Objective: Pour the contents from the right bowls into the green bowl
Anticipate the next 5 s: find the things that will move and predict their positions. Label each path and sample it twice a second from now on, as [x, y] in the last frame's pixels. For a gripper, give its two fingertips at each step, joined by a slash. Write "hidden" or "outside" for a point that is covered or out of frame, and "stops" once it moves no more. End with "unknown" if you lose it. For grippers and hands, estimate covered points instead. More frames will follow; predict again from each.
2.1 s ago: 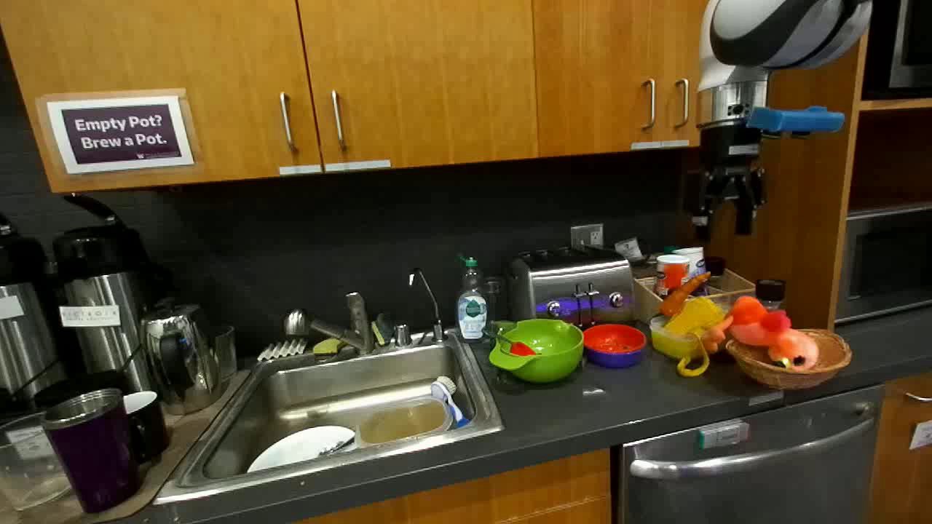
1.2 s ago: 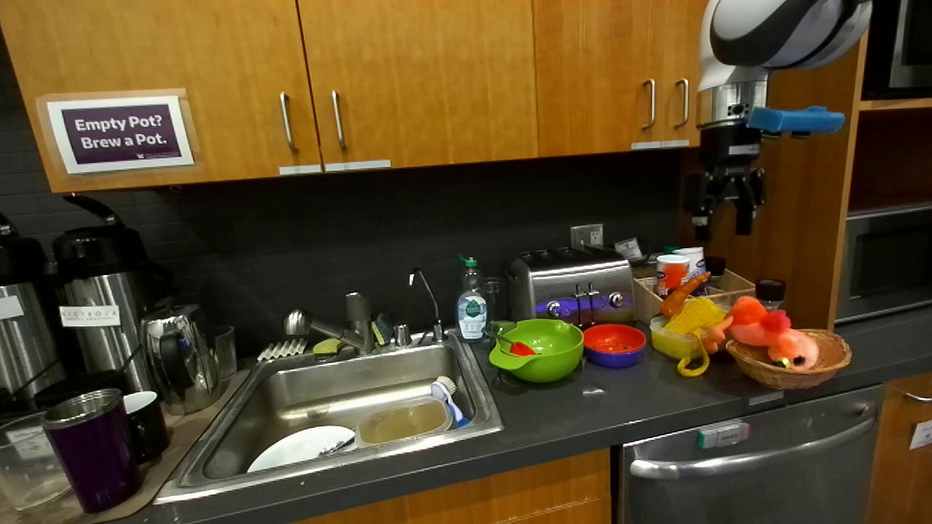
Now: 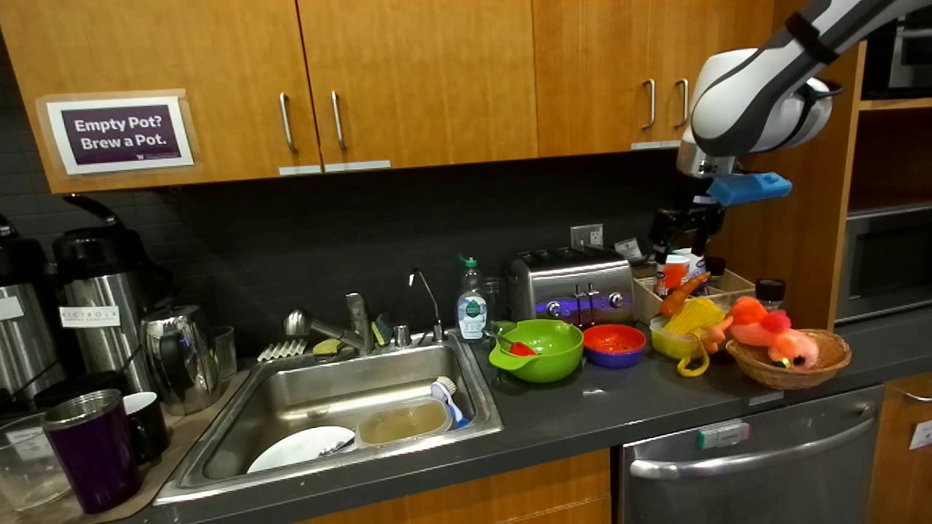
gripper: [695, 255]/[661, 263] [679, 269]/[646, 276] [669, 276]/[638, 283] [662, 276]/[631, 283] [662, 276]/[632, 284] [657, 285]/[627, 292] [647, 289]/[618, 296] [645, 293]/[618, 301] [650, 294]/[625, 301] stops

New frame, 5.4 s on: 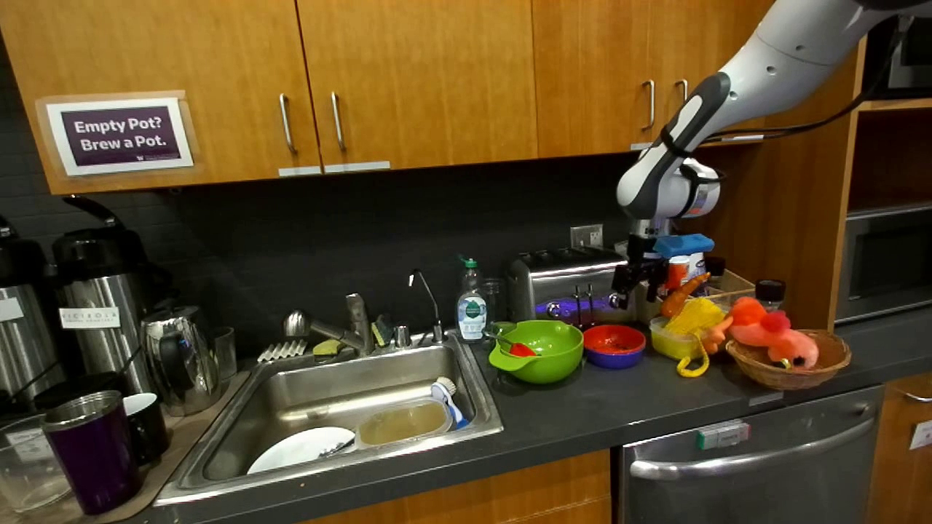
red bowl: [615, 342] [615, 342] [615, 342] [615, 342] [615, 342] [615, 342] [615, 342] [611, 343] [610, 338] [610, 331] [611, 323]
gripper: [650, 301]/[625, 308] [641, 316]/[614, 321] [643, 325]/[617, 330] [646, 326]/[620, 331] [642, 330]/[617, 334] [639, 333]/[614, 337] [634, 336]/[619, 339] [628, 339]/[626, 339] [629, 338]/[627, 338] [627, 329]/[625, 329] [632, 316]/[630, 316]

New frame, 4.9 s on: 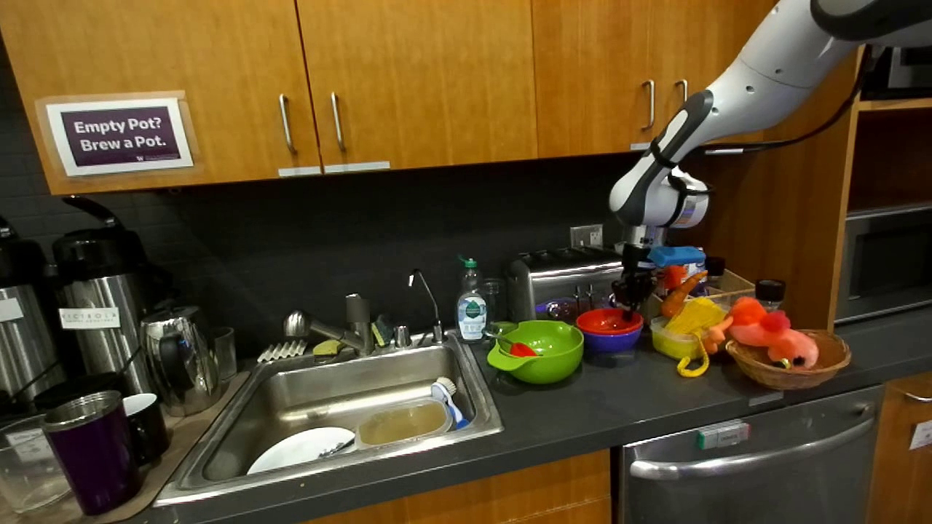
red bowl: [610, 325] [616, 310] [615, 293] [605, 288] [593, 286] [580, 285] [569, 284] [559, 282] [552, 280] stops
blue bowl: [610, 333] [617, 318] [617, 302] [606, 297] [595, 295] [582, 293] [572, 291] [562, 289] [555, 284] [551, 279] [552, 277]
gripper: [631, 318]/[629, 318] [638, 302]/[636, 303] [635, 282]/[633, 283] [624, 276]/[623, 277] [608, 272]/[606, 273] [597, 270]/[595, 271] [586, 266]/[585, 267] [577, 263]/[575, 264] [568, 258]/[567, 260] [561, 250]/[559, 252] [563, 247]/[562, 250]

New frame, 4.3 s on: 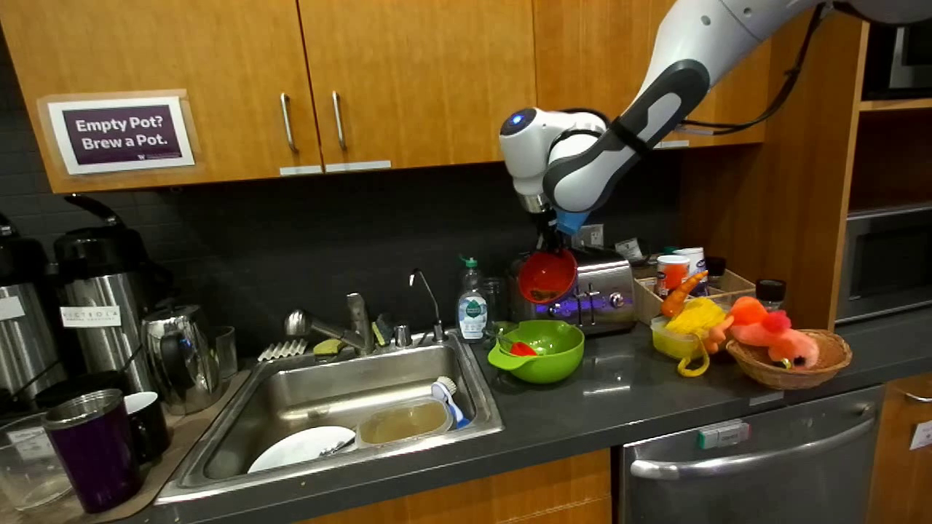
gripper: [562, 251]/[560, 253] [563, 247]/[561, 249] [562, 250]/[561, 253] [558, 247]/[558, 250] [554, 242]/[554, 245] [553, 241]/[553, 244] [550, 243]/[550, 246] [549, 240]/[549, 243] [549, 239]/[550, 242] [546, 241]/[546, 244] [540, 242]/[541, 245]

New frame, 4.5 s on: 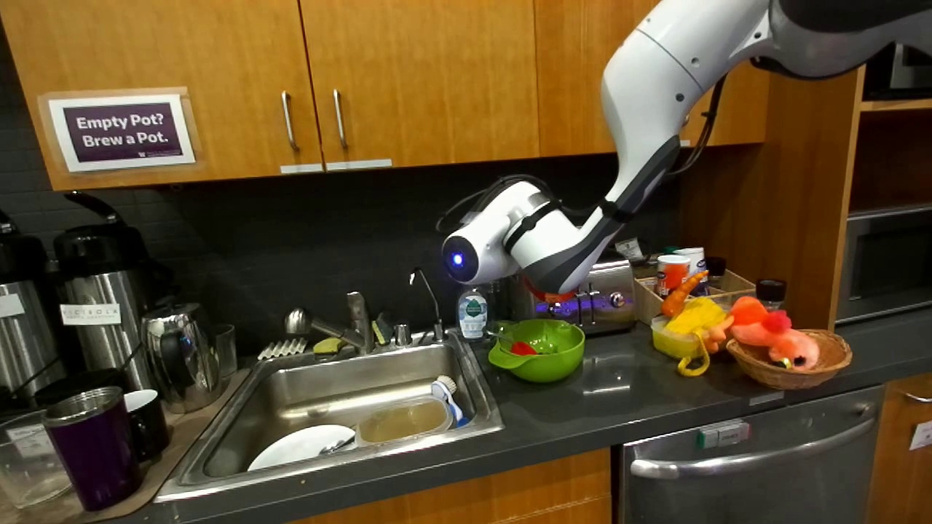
red bowl: [550, 272] [549, 272] [548, 271] [548, 271] [547, 272] [546, 273] [543, 281] [542, 284] [549, 279] [560, 279] [576, 280]
blue bowl: [553, 269] [552, 269] [551, 268] [550, 268] [550, 269] [549, 271] [545, 281] [545, 285] [552, 282] [562, 284] [578, 285]
gripper: [546, 241]/[546, 244] [540, 242]/[541, 245] [539, 237]/[539, 240] [541, 238]/[541, 241] [547, 234]/[547, 237] [546, 239]/[546, 242] [541, 252]/[541, 255] [547, 253]/[547, 256] [559, 251]/[558, 254] [574, 256]/[572, 258] [595, 259]/[593, 261]

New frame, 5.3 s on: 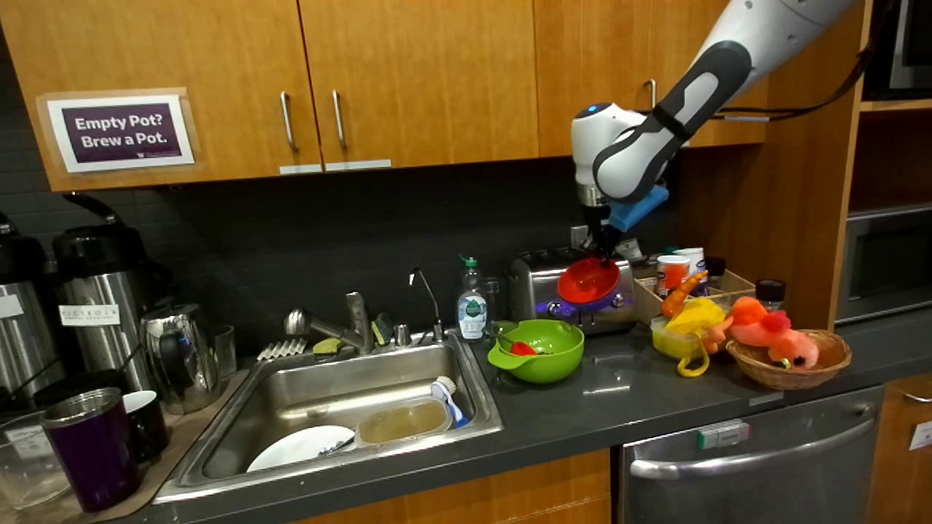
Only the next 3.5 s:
red bowl: [588, 282] [601, 294] [615, 306] [618, 321] [620, 336] [623, 351] stops
blue bowl: [590, 288] [602, 301] [615, 314] [618, 329] [620, 345] [624, 359] stops
gripper: [608, 265]/[607, 266] [625, 277]/[623, 278] [638, 295]/[636, 296] [640, 310]/[638, 311] [645, 329]/[643, 329] [649, 341]/[644, 342] [653, 336]/[634, 341] [647, 321]/[619, 329]

